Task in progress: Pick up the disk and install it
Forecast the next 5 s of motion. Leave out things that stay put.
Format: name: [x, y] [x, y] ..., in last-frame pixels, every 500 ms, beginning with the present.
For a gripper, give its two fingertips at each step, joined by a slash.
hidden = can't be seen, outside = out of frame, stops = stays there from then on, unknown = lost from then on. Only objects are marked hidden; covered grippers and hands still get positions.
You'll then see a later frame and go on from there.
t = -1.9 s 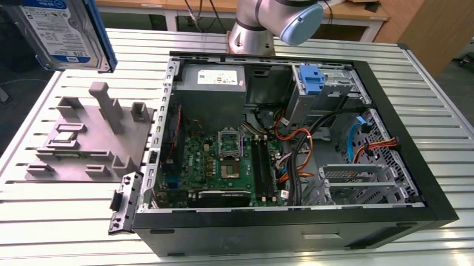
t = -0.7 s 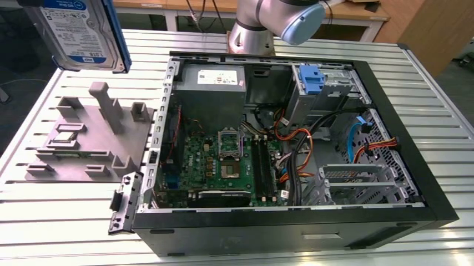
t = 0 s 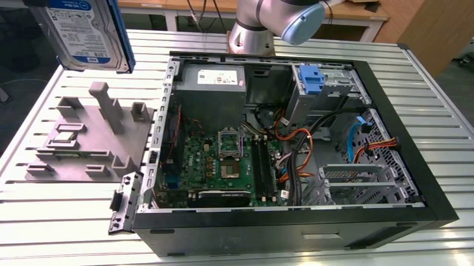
hard disk in blue caddy: [81, 29] [84, 29] [87, 29] [90, 29] [93, 29] [96, 30] [99, 30] [102, 30] [105, 30] [108, 30] [111, 30]
gripper: outside/[42, 9] outside/[45, 9] outside/[48, 9] outside/[52, 9] outside/[55, 9] outside/[58, 10] outside/[62, 10] outside/[65, 10] outside/[68, 10] outside/[72, 10] outside/[75, 10]

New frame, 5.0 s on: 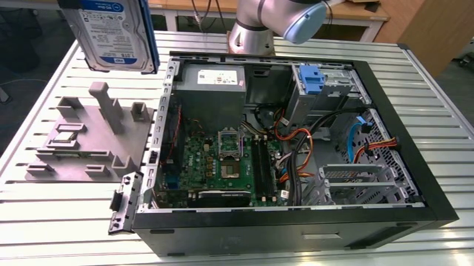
hard disk in blue caddy: [111, 30] [114, 30] [116, 31] [116, 31] [117, 31] [118, 32] [119, 32] [122, 33] [128, 33] [131, 34] [133, 34]
gripper: outside/[75, 10] [85, 0]/[78, 10] [88, 0]/[80, 11] [87, 1]/[80, 12] [89, 1]/[82, 12] [90, 2]/[82, 12] [90, 3]/[82, 14] [93, 4]/[86, 14] [102, 5]/[95, 15] [104, 5]/[97, 16] [106, 6]/[100, 16]

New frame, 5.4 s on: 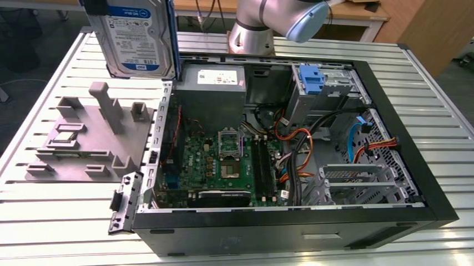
hard disk in blue caddy: [135, 35] [137, 35] [139, 35] [141, 36] [143, 36] [144, 36] [146, 37] [148, 37] [152, 37] [157, 38] [161, 38]
gripper: [108, 6]/[101, 16] [110, 6]/[104, 17] [112, 7]/[106, 17] [114, 7]/[108, 17] [116, 7]/[110, 18] [118, 8]/[112, 18] [121, 8]/[115, 18] [123, 9]/[117, 18] [125, 9]/[119, 19] [128, 9]/[122, 19] [130, 10]/[124, 19]

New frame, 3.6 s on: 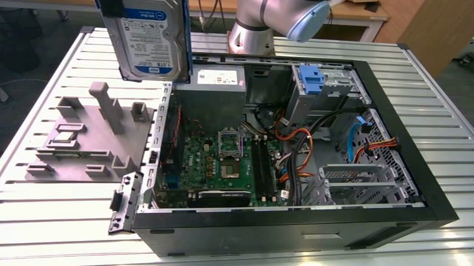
hard disk in blue caddy: [148, 37] [153, 37] [158, 38] [162, 38] [167, 38] [170, 39] [172, 39] [174, 40] [176, 40] [178, 40] [180, 41]
gripper: [123, 9]/[117, 19] [126, 9]/[120, 19] [128, 9]/[123, 19] [130, 10]/[125, 20] [144, 12]/[139, 21] [146, 12]/[141, 22] [148, 13]/[143, 22] [150, 13]/[145, 22] [152, 13]/[148, 23] [154, 14]/[150, 23] [156, 14]/[152, 23]

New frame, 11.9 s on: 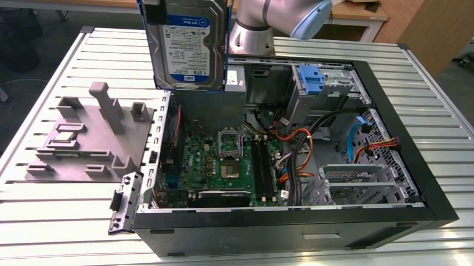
hard disk in blue caddy: [188, 42] [188, 44] [187, 45] [192, 45] [199, 45] [202, 45] [211, 46] [225, 47] [238, 48] [252, 49] [263, 50]
gripper: [164, 16]/[160, 25] [164, 16]/[160, 26] [163, 20]/[159, 31] [169, 20]/[165, 31] [174, 20]/[171, 31] [176, 22]/[173, 33] [185, 23]/[183, 34] [202, 26]/[201, 37] [217, 27]/[217, 38] [230, 29]/[230, 40] [242, 30]/[243, 41]

